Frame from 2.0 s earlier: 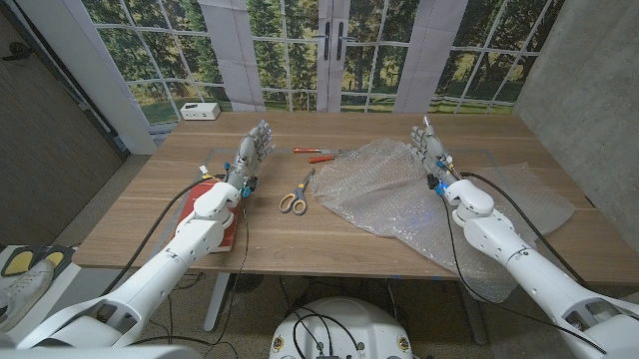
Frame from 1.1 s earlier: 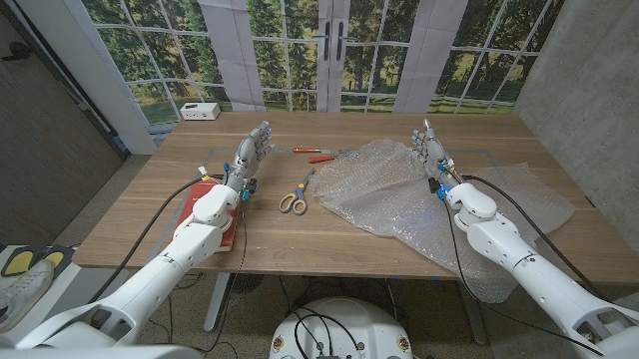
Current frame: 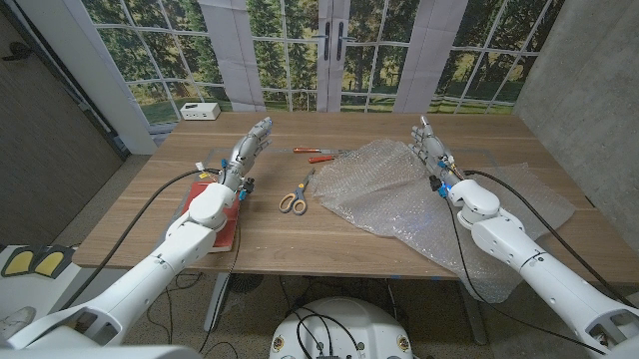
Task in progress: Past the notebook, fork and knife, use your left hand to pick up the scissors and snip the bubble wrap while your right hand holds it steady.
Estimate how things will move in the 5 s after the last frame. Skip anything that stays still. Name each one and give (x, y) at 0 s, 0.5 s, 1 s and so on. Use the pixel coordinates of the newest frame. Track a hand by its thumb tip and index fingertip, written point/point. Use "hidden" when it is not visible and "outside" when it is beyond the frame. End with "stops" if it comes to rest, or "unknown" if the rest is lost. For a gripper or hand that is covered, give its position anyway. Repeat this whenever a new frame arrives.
left hand: (269, 119)/(270, 122) (270, 121)/(268, 116) (274, 122)/(269, 114) (279, 122)/(272, 114) (283, 124)/(273, 113) (288, 125)/(274, 114) (290, 127)/(274, 113) (290, 130)/(273, 112) (288, 132)/(271, 113) (288, 135)/(270, 114) (289, 139)/(271, 116)
right hand: (422, 117)/(412, 128) (421, 114)/(412, 124) (424, 113)/(415, 123) (429, 113)/(419, 122) (430, 113)/(421, 122) stops

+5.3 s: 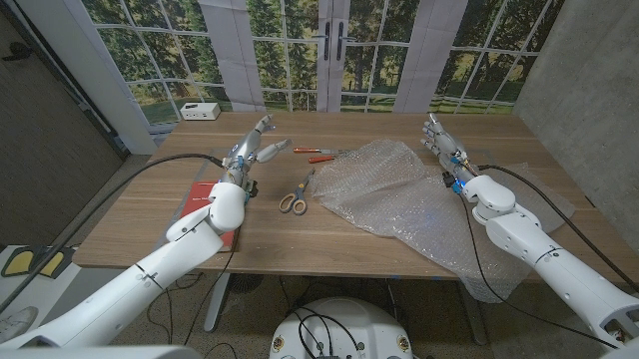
left hand: (290, 142)/(272, 117) (292, 147)/(275, 121) (293, 151)/(278, 125) (293, 152)/(278, 126) (294, 154)/(279, 128) (295, 157)/(280, 130) (295, 159)/(280, 131) (297, 162)/(280, 135) (299, 164)/(280, 140) (300, 168)/(282, 144) (301, 171)/(284, 148)

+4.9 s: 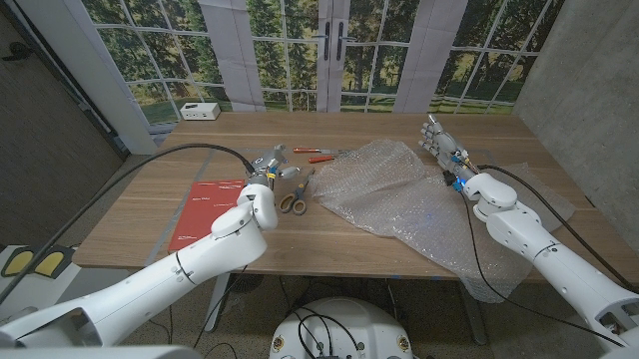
left hand: (301, 171)/(284, 148) (301, 173)/(284, 150) (301, 176)/(285, 152) (303, 179)/(288, 155) (305, 182)/(290, 155) (307, 183)/(292, 155) (308, 184)/(293, 156) (309, 185)/(294, 159) (310, 186)/(296, 162) (310, 188)/(297, 164) (311, 189)/(299, 167)

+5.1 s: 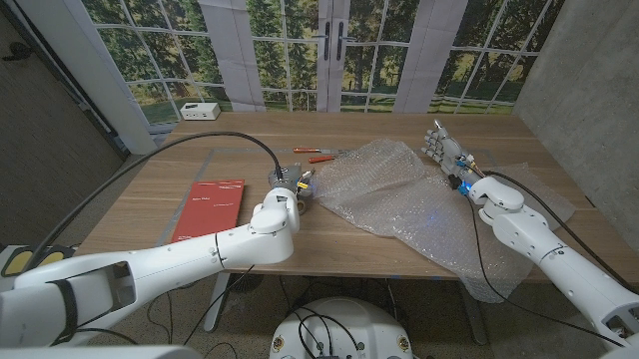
left hand: (312, 189)/(300, 168) (312, 190)/(301, 170) (312, 190)/(301, 173) (310, 190)/(300, 176) (309, 190)/(298, 179) (308, 190)/(297, 182) stops

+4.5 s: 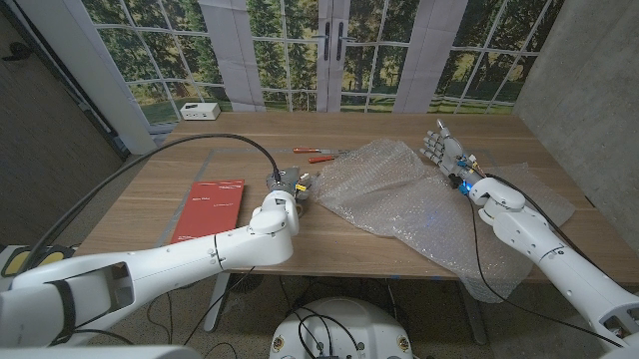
grey and yellow scissors: (298, 197) (296, 197) (295, 196) (292, 194) (290, 190) (287, 186) (286, 182) (285, 179) (286, 176) (288, 173) (291, 170)
left hand: (307, 193)/(297, 186) (305, 193)/(295, 186) (305, 193)/(295, 186) (302, 191)/(293, 184) (300, 188)/(291, 181) (297, 185)/(289, 178) (295, 181)/(288, 174) (294, 178)/(287, 171) (297, 175)/(290, 168) (301, 170)/(293, 164) (305, 165)/(298, 159)

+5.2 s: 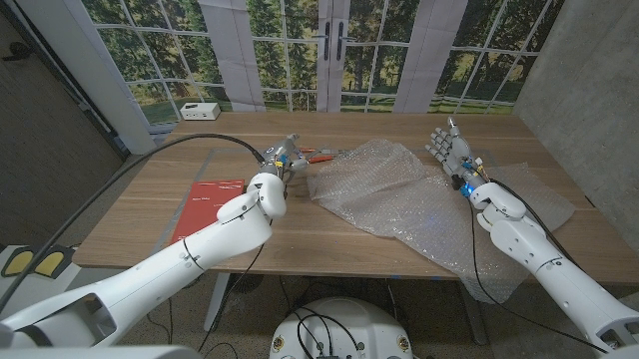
grey and yellow scissors: (293, 169) (297, 167) (301, 165) (305, 164) (309, 164) (313, 165) (315, 165) (316, 164) (318, 162) (320, 160) (323, 158)
left hand: (307, 163)/(300, 157) (308, 159)/(301, 154) (310, 156)/(303, 151) (312, 153)/(305, 149) (314, 153)/(308, 149) (316, 154)/(310, 150) (318, 155)/(313, 151) (318, 156)/(313, 151) (321, 153)/(316, 148) (323, 150)/(318, 145) (326, 147)/(321, 143)

